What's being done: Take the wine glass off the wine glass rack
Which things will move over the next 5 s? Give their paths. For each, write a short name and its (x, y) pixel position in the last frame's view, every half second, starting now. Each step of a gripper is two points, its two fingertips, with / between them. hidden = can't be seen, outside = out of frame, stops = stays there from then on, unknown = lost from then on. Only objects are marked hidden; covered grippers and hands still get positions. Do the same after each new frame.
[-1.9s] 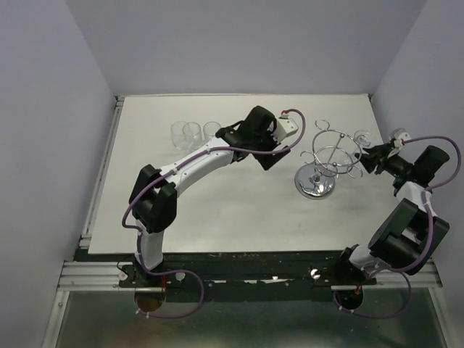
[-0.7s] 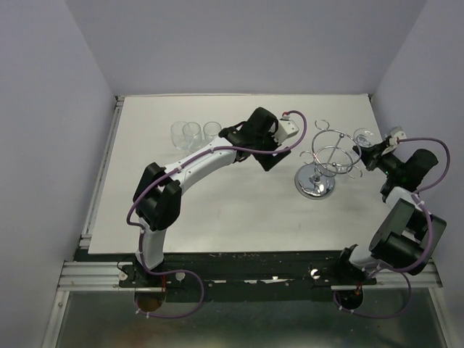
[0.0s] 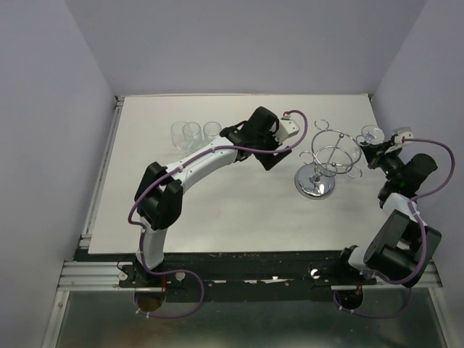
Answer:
clear wine glass: (365, 147) (372, 143) (380, 138) (384, 135) (380, 105) (368, 81) (324, 87) (290, 98) (281, 107) (279, 111) (278, 112)
robot's left gripper: (264, 145)/(276, 163) (262, 140)/(274, 160) (263, 127)/(275, 149) (277, 126)/(288, 151) (271, 118)/(281, 145) (259, 110)/(271, 138) (263, 109)/(270, 136) (261, 118)/(261, 140) stops
robot's right gripper: (364, 142)/(364, 142) (375, 138)/(375, 138) (393, 132)/(393, 132) (389, 128)/(389, 128) (380, 94)/(380, 94) (371, 70)/(371, 70) (317, 70)/(317, 70) (297, 96)/(297, 96) (286, 97)/(286, 97) (284, 103)/(284, 103) (282, 103)/(282, 103)

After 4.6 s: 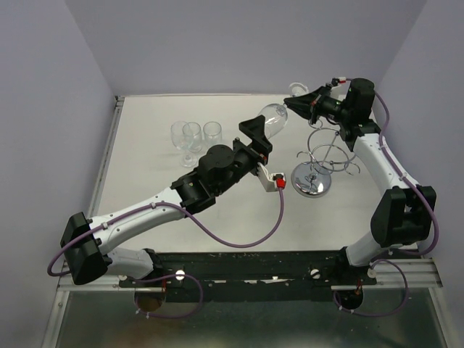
clear wine glass: (279, 112) (278, 112) (275, 114) (274, 117) (273, 122) (265, 131) (247, 145) hidden (231, 167) (221, 160) (210, 150)
robot's left gripper: (264, 118)/(262, 139) (264, 120)/(261, 141) (263, 119)/(261, 140) (263, 122)/(261, 138) (261, 128)/(258, 144) (256, 135)/(254, 152) (244, 145)/(245, 165) (237, 156)/(244, 176) (235, 157)/(246, 173) (219, 146)/(235, 158) (202, 131)/(219, 138)
robot's right gripper: (284, 103)/(284, 103) (282, 103)/(282, 103) (278, 104)/(278, 104) (278, 105)/(278, 106) (277, 105)/(278, 117) (276, 108)/(280, 130) (277, 110)/(284, 130) (278, 112)/(288, 130) (286, 108)/(302, 121) (291, 108)/(309, 117) (293, 109)/(313, 116)

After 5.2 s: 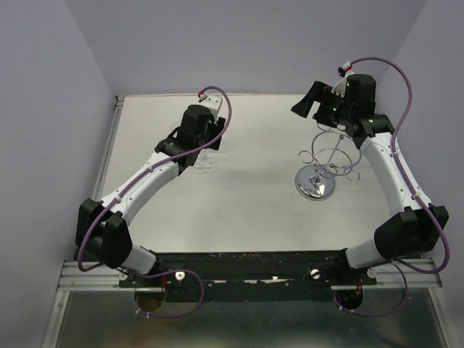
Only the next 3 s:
robot's left gripper: (200, 130)/(218, 135) (205, 129)/(222, 133) (205, 132)/(222, 136) (204, 133)/(221, 139) (195, 122)/(219, 131) (183, 64)/(213, 75) unknown
robot's right gripper: (293, 109)/(313, 116) (294, 109)/(315, 115) (295, 107)/(315, 99) (296, 118)/(315, 109) (302, 114)/(325, 109) (331, 91)/(362, 89) unknown

